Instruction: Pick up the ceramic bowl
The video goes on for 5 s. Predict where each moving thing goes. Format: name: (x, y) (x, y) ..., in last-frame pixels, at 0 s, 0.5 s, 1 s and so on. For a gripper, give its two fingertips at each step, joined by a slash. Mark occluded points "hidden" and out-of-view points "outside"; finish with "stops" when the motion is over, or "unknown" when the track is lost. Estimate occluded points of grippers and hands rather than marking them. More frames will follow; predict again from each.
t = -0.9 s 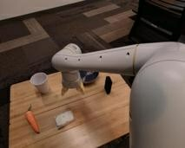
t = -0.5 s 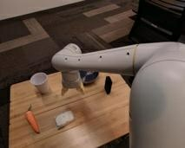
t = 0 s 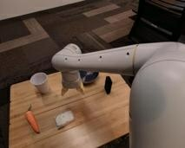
robot's right gripper: (65, 98)/(83, 96) (65, 98)/(83, 96) (65, 98)/(83, 96) (65, 98)/(83, 96) (65, 98)/(83, 96) (66, 98)/(84, 96) (70, 93)/(85, 87) (71, 82)/(81, 72) (71, 82)/(81, 72) (68, 84)/(77, 75) (71, 85)/(80, 77)

